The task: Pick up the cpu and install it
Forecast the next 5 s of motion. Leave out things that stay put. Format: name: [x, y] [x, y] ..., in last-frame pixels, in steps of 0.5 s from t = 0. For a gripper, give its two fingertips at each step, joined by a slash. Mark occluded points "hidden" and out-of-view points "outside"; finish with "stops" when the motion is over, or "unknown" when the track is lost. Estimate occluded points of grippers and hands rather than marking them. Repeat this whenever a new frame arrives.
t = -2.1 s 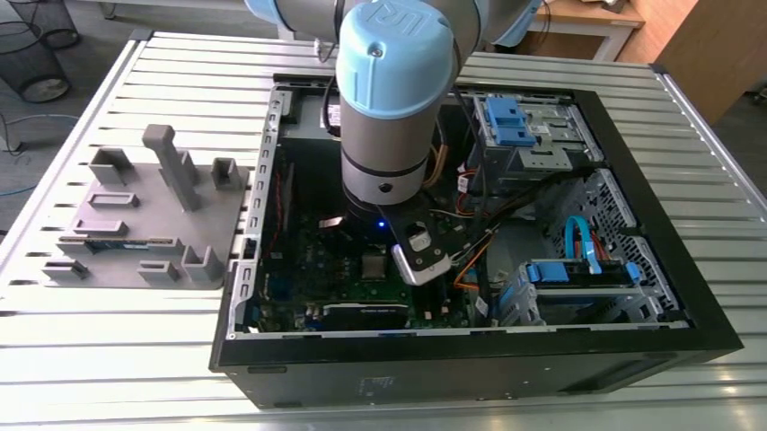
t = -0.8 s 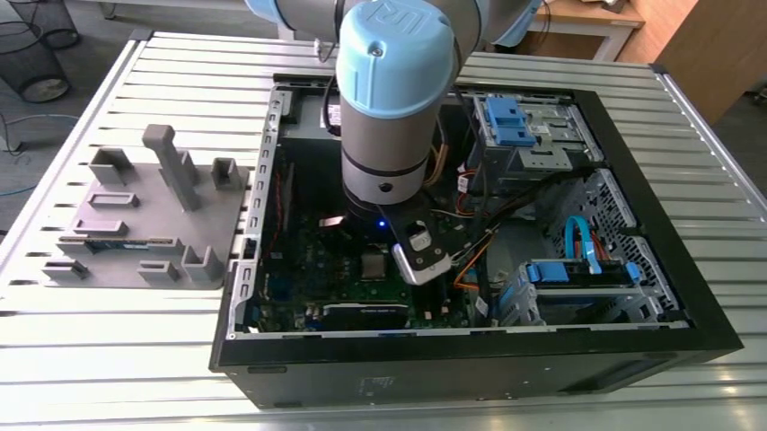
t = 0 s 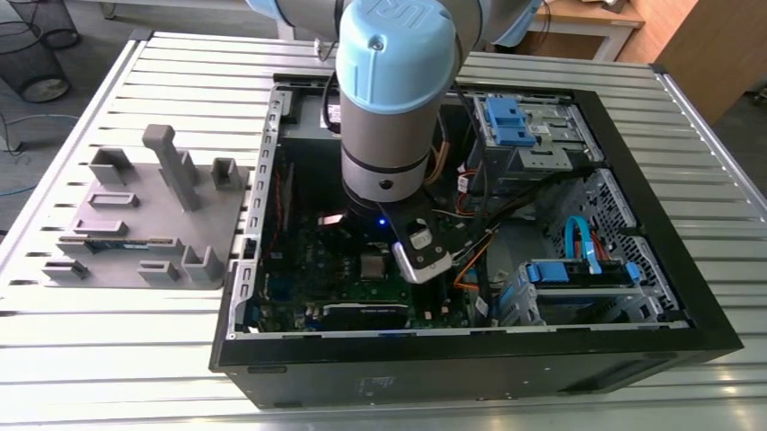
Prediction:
gripper: [394, 268]/[364, 268] [393, 268]/[363, 269] [393, 269]/[363, 269] [394, 269]/[364, 269] [395, 269]/[366, 269] [396, 269]/[366, 269] [396, 267]/[366, 267] [396, 266]/[366, 267] [395, 266]/[366, 267] [386, 267]/[376, 267] [381, 267]/[381, 267]

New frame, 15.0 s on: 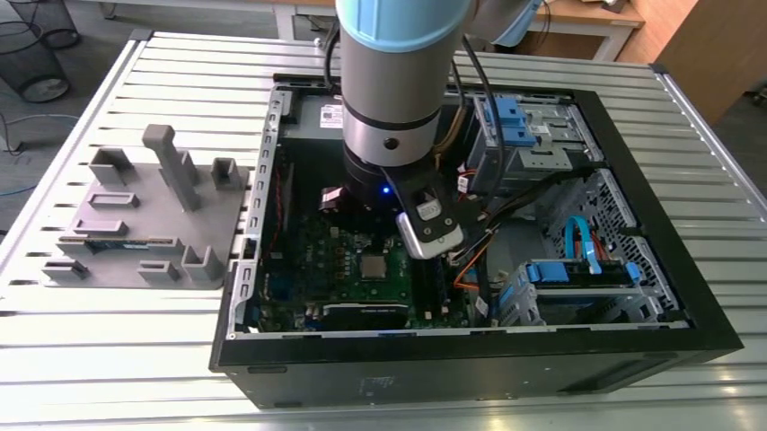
gripper: [382, 249]/[381, 249] [382, 248]/[382, 248] [384, 248]/[384, 248] [387, 248]/[386, 248] [389, 248]/[388, 248] [391, 248]/[390, 248] [395, 248]/[394, 248] [401, 248]/[400, 248] [406, 248]/[406, 248] stops

